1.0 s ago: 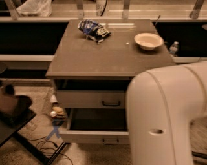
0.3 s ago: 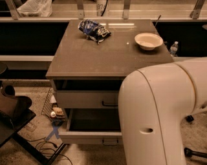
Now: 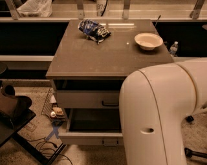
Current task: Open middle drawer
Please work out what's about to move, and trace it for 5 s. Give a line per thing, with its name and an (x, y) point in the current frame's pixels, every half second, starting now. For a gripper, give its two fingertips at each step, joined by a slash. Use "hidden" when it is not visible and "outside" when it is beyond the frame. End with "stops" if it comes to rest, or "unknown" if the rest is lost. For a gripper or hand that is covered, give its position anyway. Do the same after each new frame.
grey drawer with black handle: (110, 127) (110, 129) (110, 133) stops
robot gripper: (142, 134)/(146, 134) (144, 137)/(148, 137) (147, 143)/(151, 143) (143, 140)/(147, 140) (144, 138)/(147, 138) (146, 137)/(150, 137) (149, 137)/(153, 137) (149, 137)/(153, 138) (144, 134)/(148, 135) (139, 132)/(143, 133) (139, 137)/(143, 138)

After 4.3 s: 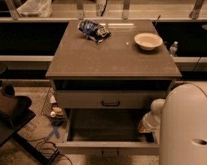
grey drawer with black handle: (110, 133) (110, 133) (110, 133) (110, 134) (110, 138) (110, 138) (110, 138) (110, 141) (110, 144) (110, 148) (110, 150)
robot gripper: (139, 131)/(143, 132) (139, 135)/(143, 136) (139, 140)/(143, 141) (139, 144)/(143, 146) (140, 149)/(144, 151) (135, 149)/(139, 150) (132, 149)/(136, 151) (134, 154)/(137, 156) (136, 158)/(139, 160) (138, 163)/(141, 163) (138, 164)/(142, 164)

